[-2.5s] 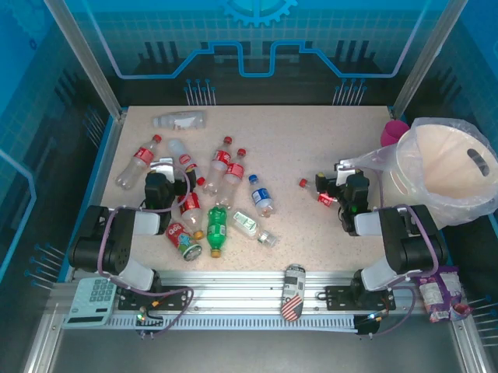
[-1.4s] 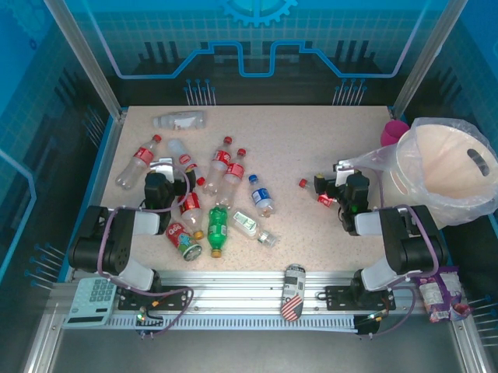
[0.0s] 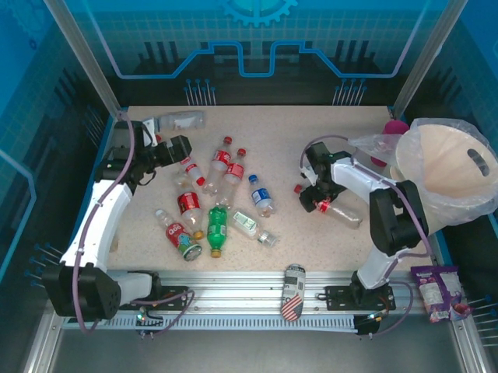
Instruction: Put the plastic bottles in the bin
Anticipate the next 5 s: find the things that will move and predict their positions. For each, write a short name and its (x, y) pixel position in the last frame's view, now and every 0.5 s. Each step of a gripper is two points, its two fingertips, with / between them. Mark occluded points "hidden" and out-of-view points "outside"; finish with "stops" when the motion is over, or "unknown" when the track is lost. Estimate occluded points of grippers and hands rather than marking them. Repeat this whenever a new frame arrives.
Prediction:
clear bottle with red cap and label: (330, 207) (326, 210) (314, 180) hidden hidden (433, 156) (399, 154) (351, 147) (360, 156) (362, 167) (358, 177)
white bin with plastic liner: (434, 179) (434, 179) (434, 179) (434, 179) (434, 179) (433, 179) (415, 181) (376, 173) (371, 174) stops
robot's left gripper: (162, 153)/(187, 145) (160, 146)/(183, 136) (147, 147)/(168, 133) (149, 148)/(169, 134) (148, 148)/(168, 134) (148, 148)/(168, 134) (147, 148)/(167, 134) (146, 148)/(167, 134) (145, 151)/(167, 137) (141, 155)/(165, 143) (141, 159)/(166, 148)
robot's right gripper: (311, 206)/(333, 192) (311, 205)/(324, 196) (288, 178)/(300, 167) (337, 107)/(357, 98) (448, 109)/(474, 109) (428, 137)/(448, 138) (389, 149)/(405, 153) (336, 144)/(350, 144) (357, 146)/(373, 146) (353, 167)/(368, 167) (347, 171)/(369, 170)

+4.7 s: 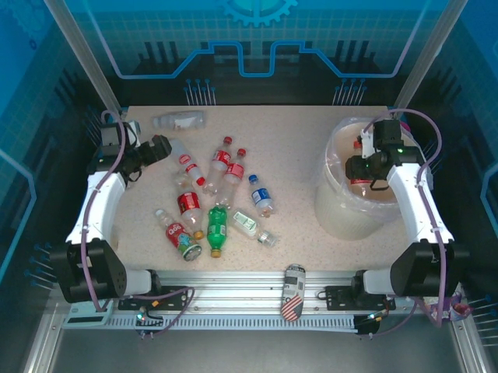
clear bottle with red cap and label: (360, 173) (357, 182) (356, 189) stops
clear bottle with red cap and label: (138, 163) (138, 163) (138, 163) (138, 163) (140, 165) (150, 149) (195, 144) (240, 150) (248, 149) (262, 134) (292, 120)
robot's left gripper: (141, 157)/(165, 146) (138, 158)/(164, 149) (127, 147)/(155, 146) (127, 161)/(152, 162) (136, 173)/(151, 173) (131, 159)/(145, 158) (196, 146)/(210, 148) (242, 160)/(251, 162) (251, 157)/(258, 160) (248, 152)/(263, 158) (200, 158)/(221, 153)
robot's right gripper: (351, 171)/(366, 171) (347, 166)/(376, 165) (346, 144)/(377, 140) (336, 145)/(364, 140) (332, 146)/(361, 141) (333, 143)/(360, 138) (283, 143)/(304, 134) (249, 140)/(267, 133) (244, 137)/(256, 133) (251, 128)/(262, 124) (332, 88)/(351, 84)

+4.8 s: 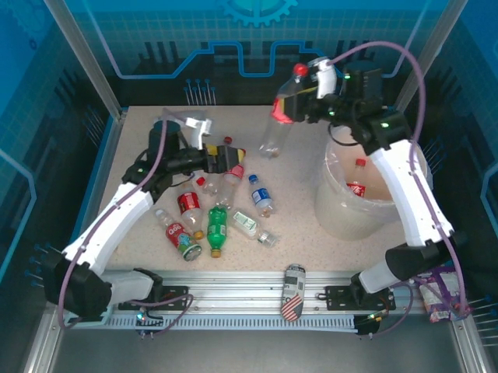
clear bottle with red cap and label: (283, 113) (308, 134) (334, 157) (355, 176) stops
white-capped bottle with red and green label: (179, 236) (179, 236) (179, 236) (179, 236) (179, 236) (179, 236) (178, 236) (172, 199) (213, 160) (244, 152) (258, 146)
robot's left gripper: (225, 152)/(242, 154) (180, 185)/(201, 173) (174, 212)/(194, 197) (166, 221)/(187, 206) (163, 234)/(186, 218) (169, 249)/(192, 232) (179, 253)/(194, 240) (172, 224)/(185, 215) (216, 179)/(225, 175) (247, 176)/(254, 177) (248, 177)/(258, 178)
robot's right gripper: (282, 102)/(296, 97) (378, 111)/(400, 110) (360, 161)/(378, 159) (346, 173)/(365, 172) (342, 170)/(367, 169) (346, 143)/(378, 143) (339, 141)/(369, 140) (325, 139)/(354, 135) (265, 146)/(287, 140) (238, 147)/(257, 142) (242, 143)/(253, 142)

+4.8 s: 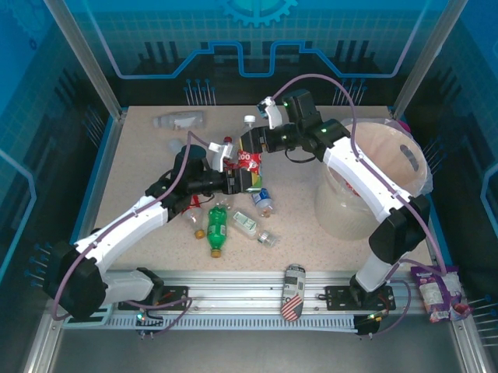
white-capped bottle with red and green label: (250, 155) (273, 127) (323, 111) (366, 131) (365, 163) (359, 173) (362, 175) hidden hidden hidden hidden
robot's left gripper: (249, 177)/(256, 178) (243, 175)/(260, 177) (216, 190)/(236, 188) (209, 198)/(232, 195) (211, 200)/(234, 197) (211, 199)/(233, 197) (209, 199)/(232, 197) (209, 200)/(232, 197) (186, 206)/(212, 198) (174, 225)/(198, 214) (174, 224)/(191, 214)
robot's right gripper: (240, 145)/(253, 143) (248, 131)/(257, 130) (314, 93)/(327, 91) (370, 110)/(385, 110) (360, 148)/(374, 149) (351, 167)/(364, 167) (344, 165)/(363, 166) (342, 156)/(371, 155) (348, 138)/(383, 137) (331, 138)/(360, 136) (328, 141)/(357, 139)

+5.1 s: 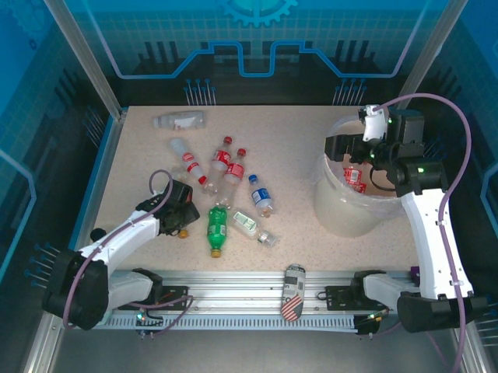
yellow-capped bottle with red label: (181, 201) (180, 200) (177, 195) (206, 170) (234, 156) (248, 145) (255, 131) (286, 109) (369, 117) (374, 151) (367, 163)
robot's left gripper: (174, 223)/(191, 214) (171, 223)/(190, 214) (171, 215)/(187, 207) (191, 194)/(206, 189) (230, 177)/(243, 178) (234, 174)/(247, 176) (228, 175)/(250, 178) (210, 182)/(234, 184) (197, 199)/(222, 198) (205, 208)/(229, 208) (206, 211)/(229, 210)
robot's right gripper: (328, 141)/(357, 139) (329, 143)/(357, 141) (331, 140)/(360, 137) (277, 137)/(302, 126) (238, 147)/(261, 137) (235, 136)/(249, 133) (240, 129)/(252, 128) (272, 98)/(285, 94) (370, 100)/(392, 97) (367, 136)/(386, 134) (350, 164)/(366, 162)

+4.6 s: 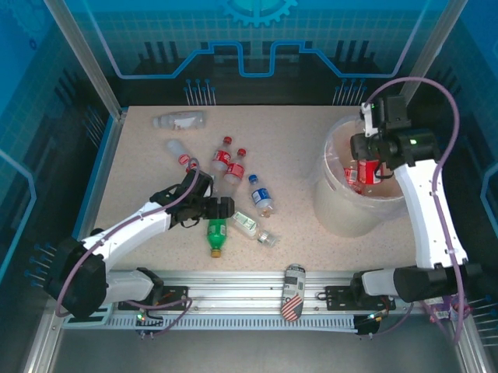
yellow-capped bottle with red label: (370, 159) (367, 164) (363, 170) (359, 176) stops
green bottle with yellow cap: (217, 230) (217, 230) (217, 230) (217, 230) (215, 228) (214, 225) (216, 217) (234, 188) (251, 159) (254, 157) (290, 141)
robot's left gripper: (206, 209)/(230, 208) (206, 211)/(229, 210) (207, 209)/(230, 208) (200, 203)/(226, 203) (197, 236)/(222, 234) (207, 240)/(225, 239) (203, 222)/(219, 222) (226, 176)/(240, 178) (251, 167)/(261, 172) (257, 165)/(266, 170) (250, 165)/(267, 174)
robot's right gripper: (359, 147)/(376, 144) (350, 164)/(366, 162) (343, 162)/(370, 160) (349, 137)/(381, 135) (321, 129)/(349, 125) (320, 132)/(347, 129) (314, 134)/(341, 129) (269, 149)/(291, 138) (249, 154)/(265, 148) (246, 151)/(259, 147) (258, 143)/(269, 140)

